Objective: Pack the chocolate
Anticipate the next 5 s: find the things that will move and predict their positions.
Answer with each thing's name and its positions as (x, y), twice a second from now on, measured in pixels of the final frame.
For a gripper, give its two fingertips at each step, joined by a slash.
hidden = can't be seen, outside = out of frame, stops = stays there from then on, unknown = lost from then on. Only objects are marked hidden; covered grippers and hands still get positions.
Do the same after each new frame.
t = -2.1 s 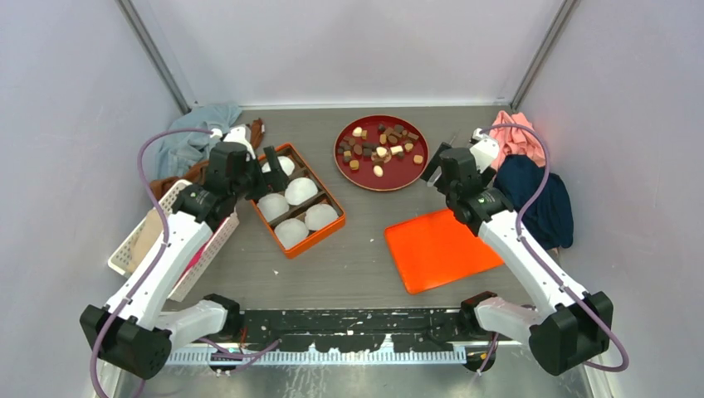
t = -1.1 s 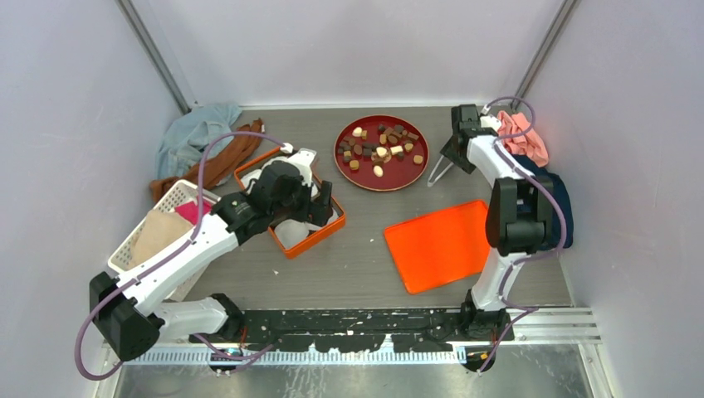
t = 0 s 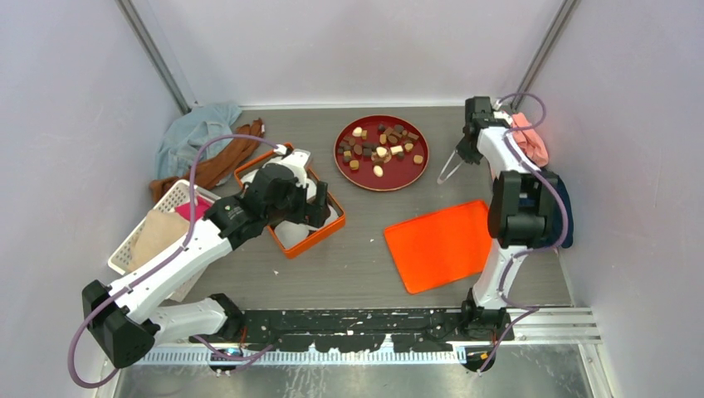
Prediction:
metal tongs: (454, 161) (386, 205) (364, 234) (361, 236) stops
robot's left gripper: (298, 202)/(329, 211) (280, 191)/(314, 195) (275, 193)/(310, 197) (278, 193)/(313, 198) (330, 226)/(361, 239) (340, 235)/(368, 245) (346, 237)/(370, 244) (352, 230)/(372, 234) (354, 223)/(371, 227) (353, 225)/(373, 230) (358, 228)/(362, 229)
robot's right gripper: (465, 160)/(466, 160) (397, 199)/(398, 199) (375, 228)/(375, 228) (360, 215)/(382, 226) (446, 168)/(471, 189) (442, 177)/(471, 196) (439, 179)/(467, 198) (437, 181)/(465, 199) (436, 181)/(464, 199) stops

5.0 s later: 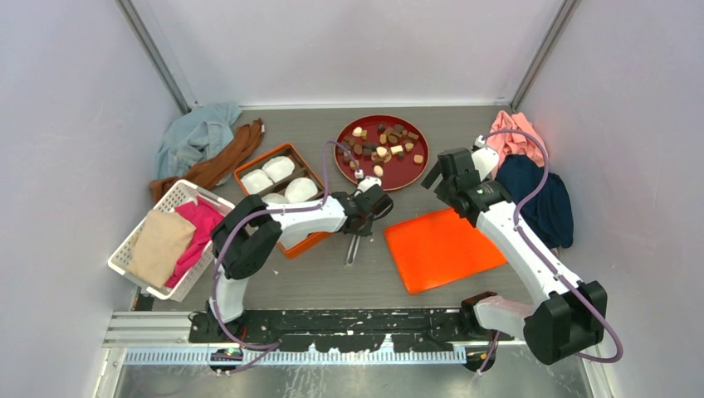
metal tongs: (357, 235) (346, 201) (346, 179) (353, 181) (352, 201) (349, 233) (356, 240) stops
robot's left gripper: (357, 228)/(360, 229) (350, 188)/(354, 189) (346, 176)/(354, 179) (348, 175)/(359, 179) (349, 190)/(358, 193) (354, 230)/(361, 234) (351, 233)/(364, 239) (348, 231)/(370, 240) (348, 232)/(368, 240) (351, 234)/(366, 241) (356, 239)/(359, 240)

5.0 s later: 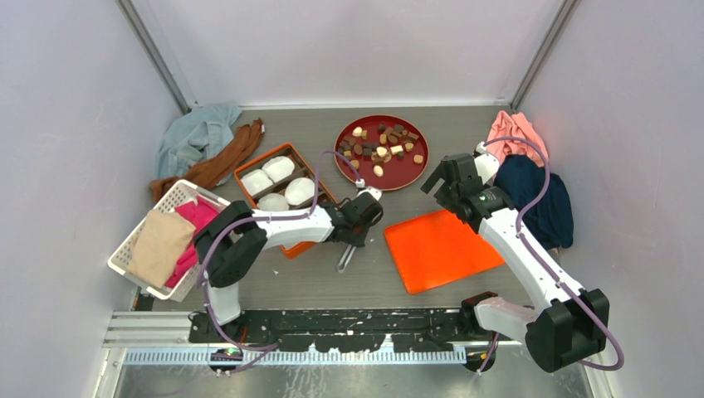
metal tongs: (354, 243) (353, 218) (354, 198) (360, 189) (362, 185) stops
robot's left gripper: (356, 239)/(360, 240) (360, 211)/(363, 213) (352, 199)/(358, 202) (357, 188)/(366, 193) (355, 186)/(367, 191) (356, 188)/(368, 193) (358, 184)/(372, 187) (360, 184)/(373, 187) (359, 185)/(370, 187) stops

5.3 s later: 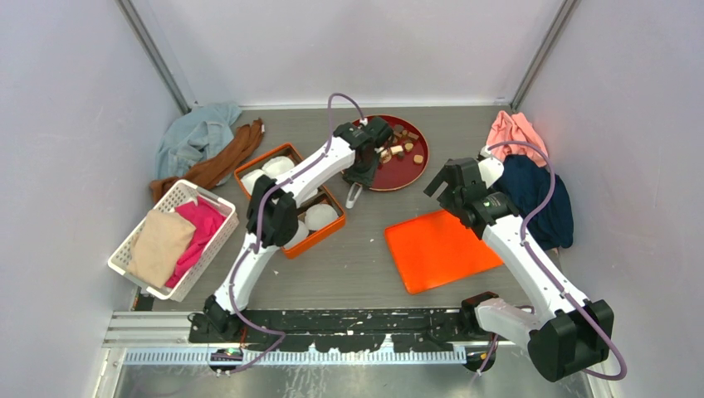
metal tongs: (362, 180) (335, 173) (306, 165) (277, 172) (275, 179) (275, 178) (275, 178) (275, 178) (275, 176) (272, 164) (325, 170)
robot's left gripper: (354, 185)/(364, 187) (346, 176)/(356, 179) (302, 171)/(313, 172) (273, 181)/(284, 181) (271, 188)/(282, 188) (272, 186)/(282, 185) (272, 186)/(282, 185) (272, 187)/(284, 186) (272, 186)/(281, 185) (270, 171)/(278, 170) (323, 174)/(331, 175)

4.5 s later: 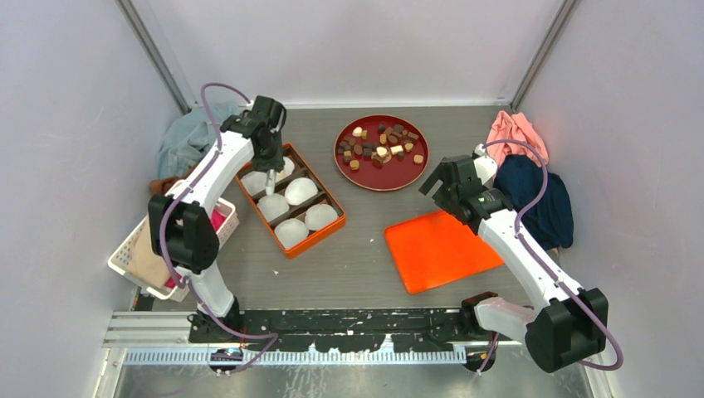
metal tongs: (272, 164) (325, 170) (334, 172) (340, 173) (344, 173) (346, 172) (348, 172) (344, 170) (313, 157) (261, 171) (254, 177)
robot's left gripper: (270, 171)/(278, 170) (323, 173)/(330, 174) (331, 181)/(338, 183) (336, 183)/(346, 185) (336, 183)/(348, 186) (340, 181)/(352, 184) (341, 180)/(354, 183) (342, 180)/(352, 182) (316, 161)/(326, 163) (249, 183)/(260, 182) (249, 188)/(260, 186)

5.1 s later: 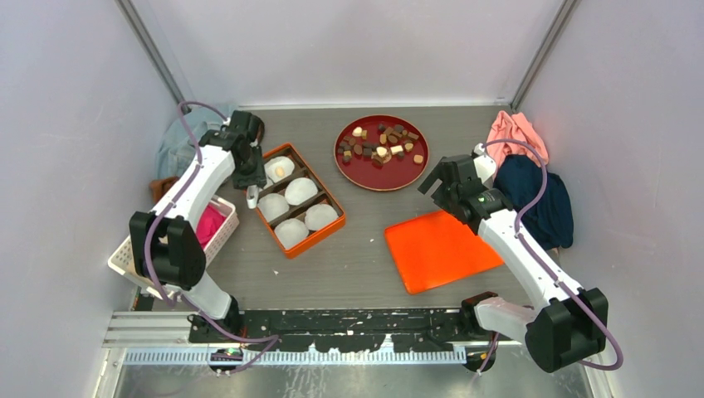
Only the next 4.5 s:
metal tongs: (254, 178) (254, 177) (261, 175) (292, 172) (323, 169) (339, 165) (343, 162) stops
robot's left gripper: (249, 189)/(260, 187) (248, 195)/(260, 192) (249, 194)/(260, 192) (248, 176)/(257, 174) (319, 173)/(327, 174) (337, 175)/(343, 177) (337, 177)/(344, 179) (335, 170)/(346, 173) stops

